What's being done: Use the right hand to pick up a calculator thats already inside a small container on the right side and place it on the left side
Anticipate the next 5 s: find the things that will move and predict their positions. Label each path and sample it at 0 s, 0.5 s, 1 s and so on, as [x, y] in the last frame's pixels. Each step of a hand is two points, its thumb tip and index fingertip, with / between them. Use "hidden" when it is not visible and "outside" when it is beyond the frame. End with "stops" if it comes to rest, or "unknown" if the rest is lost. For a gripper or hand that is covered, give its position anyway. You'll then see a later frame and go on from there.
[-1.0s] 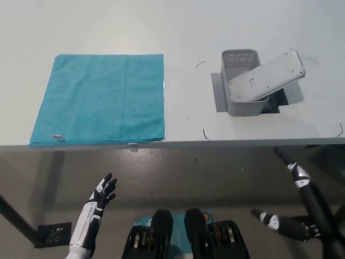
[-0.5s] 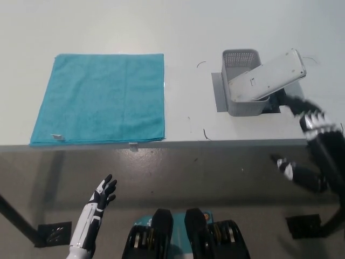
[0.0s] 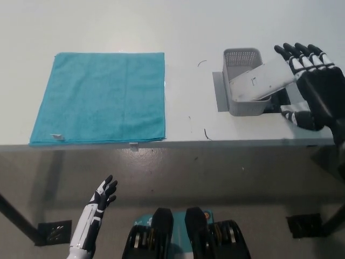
white calculator: [267, 76] [268, 76] [267, 76] [267, 76] [266, 74] [265, 74] [268, 73] [270, 74] [266, 25] [260, 0] [195, 3]
right robot hand: [281, 113]/[275, 47] [292, 101]/[277, 42] [291, 103]/[274, 48] [282, 88]/[265, 31] [279, 93]/[261, 43] [279, 92]/[259, 44] [284, 85]/[274, 60] [285, 86]/[273, 61] [281, 38]/[271, 10] [267, 9]/[261, 0] [207, 16]/[199, 0]

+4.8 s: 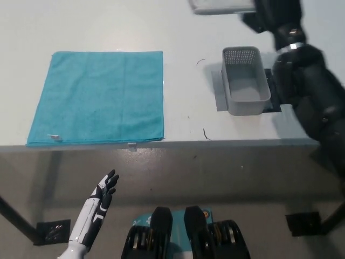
white calculator: [235, 1] [135, 6] [104, 29] [103, 66] [122, 93] [134, 104] [133, 99] [137, 109] [138, 112] stops
left robot hand: [114, 170]/[119, 175] [115, 169]/[119, 175] [116, 169]/[120, 174] [119, 171]/[123, 176] [123, 173]/[127, 178] [126, 174]/[130, 179] [127, 174]/[130, 180] [126, 175]/[130, 181] [126, 176]/[130, 182] [127, 177]/[130, 182] [127, 168]/[131, 173]
right robot hand: [244, 12]/[237, 0] [151, 23]/[141, 0] [122, 45]/[113, 19] [120, 81]/[113, 54] [134, 107]/[130, 82] [145, 114]/[137, 73] [138, 105]/[133, 56] [130, 42]/[134, 11] [147, 54]/[152, 5] [171, 91]/[177, 18] [205, 140]/[224, 66]

